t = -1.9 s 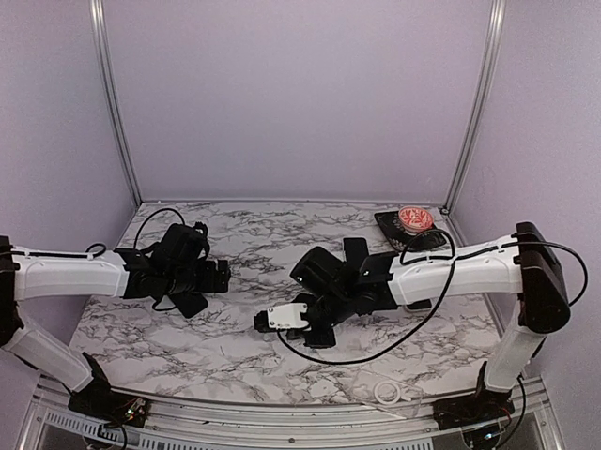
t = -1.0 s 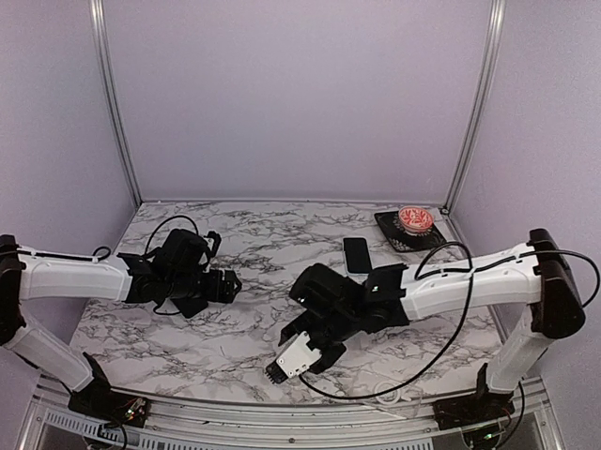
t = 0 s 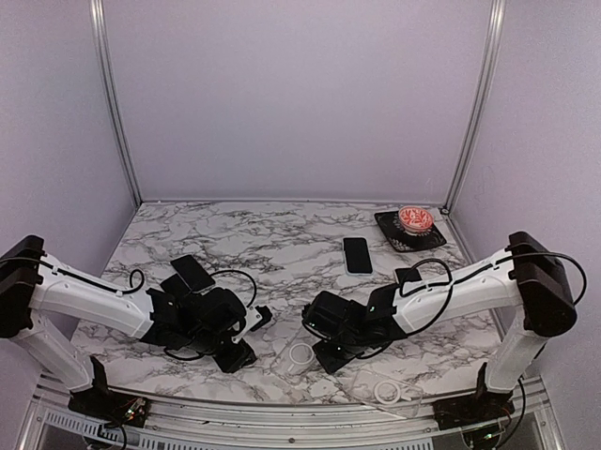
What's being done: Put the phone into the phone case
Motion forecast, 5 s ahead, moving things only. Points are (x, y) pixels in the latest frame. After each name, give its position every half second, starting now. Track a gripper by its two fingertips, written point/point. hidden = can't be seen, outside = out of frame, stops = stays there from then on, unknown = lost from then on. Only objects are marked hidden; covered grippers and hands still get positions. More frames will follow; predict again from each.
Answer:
black phone with silver edge: (193, 273) (193, 273) (193, 273) (193, 273) (194, 273) (195, 273) (198, 273) (206, 273) (208, 273) (208, 273) (218, 279)
robot's left gripper: (244, 347)/(254, 360) (261, 344)/(270, 356) (267, 325)/(277, 334) (227, 273)/(258, 285) (166, 268)/(193, 248) (172, 281)/(193, 262) (178, 275)/(197, 255) (194, 280)/(207, 264) (193, 263)/(211, 250) (195, 249)/(217, 243) (206, 271)/(220, 267)
robot's right gripper: (326, 356)/(326, 356) (322, 332)/(322, 332) (312, 317)/(312, 317) (315, 302)/(325, 299) (233, 258)/(262, 247) (214, 271)/(227, 270) (210, 271)/(216, 272) (203, 276)/(209, 277) (223, 267)/(232, 267) (239, 277)/(250, 274) (253, 271)/(267, 266)

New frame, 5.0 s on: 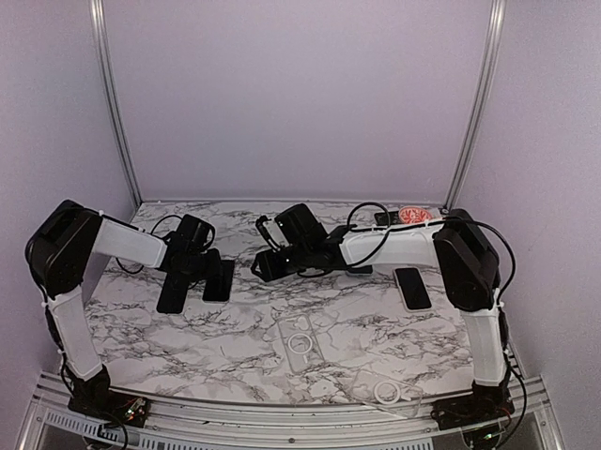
black phone with silver edge: (219, 280) (245, 292) (262, 297) (277, 300) (277, 300) (277, 301) (280, 300) (273, 290) (257, 280) (260, 278) (277, 285)
clear phone case: (300, 342) (302, 343) (306, 345) (309, 347) stops
robot's left gripper: (208, 273)/(222, 269) (231, 298)/(246, 295) (260, 308)/(271, 307) (230, 278)/(256, 275) (197, 268)/(234, 264) (197, 268)/(234, 264) (196, 268)/(233, 264) (215, 271)/(242, 261) (241, 253)/(249, 250) (247, 254)/(249, 254) (277, 261)/(277, 262)
robot's right gripper: (254, 271)/(268, 266) (270, 284)/(288, 279) (282, 282)/(303, 276) (277, 271)/(309, 261) (261, 306)/(291, 289) (262, 309)/(288, 293) (267, 308)/(289, 295) (265, 284)/(289, 271) (241, 280)/(265, 263) (245, 271)/(278, 245) (296, 288)/(304, 252)

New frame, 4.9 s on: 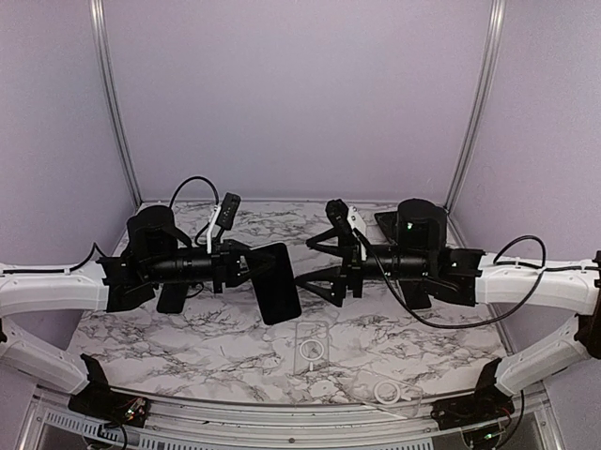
black phone with silver edge: (274, 283) (292, 297) (315, 302) (350, 320) (337, 302) (329, 266) (328, 263) (321, 271) (317, 281) (315, 303) (316, 335)
robot's left gripper: (273, 259)/(274, 260) (292, 275)/(292, 276) (271, 273)/(288, 287) (266, 344)/(273, 352) (286, 346)/(291, 353) (281, 277)/(296, 309) (307, 282)/(310, 298) (315, 294)/(315, 297) (309, 303)/(310, 306) (279, 292)/(299, 329) (252, 289)/(280, 316)
robot's right gripper: (297, 280)/(308, 244) (292, 298)/(291, 294) (324, 303)/(325, 302) (351, 320)/(352, 319) (343, 311)/(345, 311) (328, 270)/(328, 268) (328, 266)/(328, 263) (322, 273)/(322, 271) (320, 272)/(315, 251) (324, 316)/(323, 313) (316, 333)/(316, 329)

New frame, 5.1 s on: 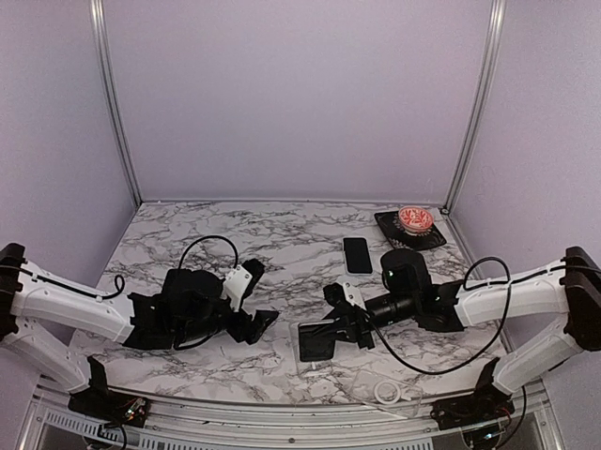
black phone with silver edge: (316, 341) (315, 348) (315, 352) (313, 353) (311, 351) (310, 350) (309, 348) stops
robot's left gripper: (251, 292)/(277, 314) (274, 321)/(282, 328) (282, 321)/(289, 328) (285, 318)/(292, 325) (285, 314)/(292, 321) (285, 314)/(292, 321) (285, 314)/(292, 321) (285, 314)/(292, 321) (279, 299)/(290, 309) (264, 258)/(290, 278) (279, 300)/(290, 318)
robot's right gripper: (314, 335)/(313, 332) (311, 344)/(310, 341) (311, 347)/(310, 344) (310, 346)/(309, 343) (304, 336)/(304, 334) (304, 337)/(304, 335) (306, 337)/(306, 334) (304, 338)/(303, 336) stops

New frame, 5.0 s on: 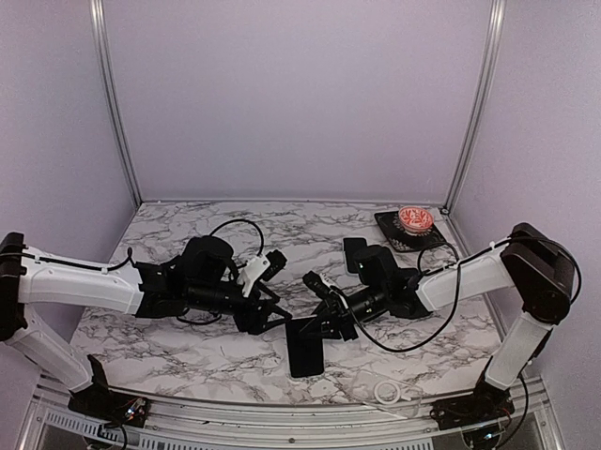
robot's left gripper: (279, 300)/(290, 318) (291, 323)/(294, 329) (298, 324)/(299, 325) (301, 321)/(301, 323) (301, 319)/(302, 321) (301, 319)/(303, 325) (279, 310)/(285, 322) (278, 333)/(284, 342) stops
robot's right gripper: (302, 336)/(301, 333) (302, 335)/(301, 332) (304, 335)/(303, 331) (314, 348)/(313, 337) (317, 332)/(316, 316) (314, 328)/(313, 326) (314, 332)/(314, 330) (314, 335)/(314, 333) (313, 332)/(313, 329) stops

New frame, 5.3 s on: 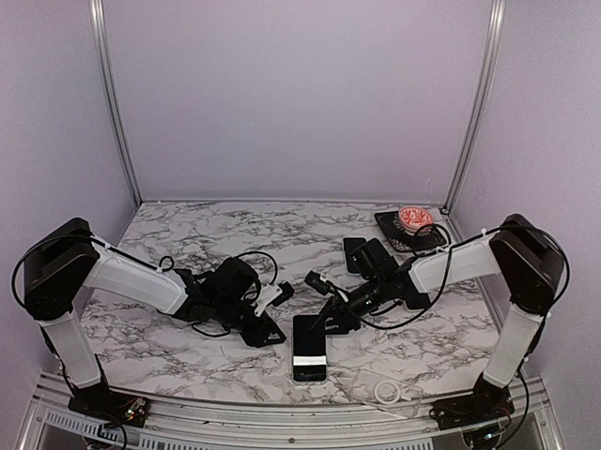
robot's left gripper: (276, 331)/(283, 339) (276, 331)/(283, 339) (276, 332)/(283, 340) (280, 348)/(285, 355) (283, 354)/(285, 358) (285, 354)/(287, 358) (289, 358)/(291, 360) (288, 360)/(289, 361) stops
robot's right gripper: (313, 332)/(314, 326) (315, 332)/(318, 321) (320, 316)/(327, 305) (319, 336)/(326, 333) (320, 350)/(323, 350) (324, 346)/(335, 343) (328, 357)/(331, 357) (328, 357)/(331, 356) (320, 350)/(328, 347) (323, 355)/(326, 354) (323, 357)/(324, 356)

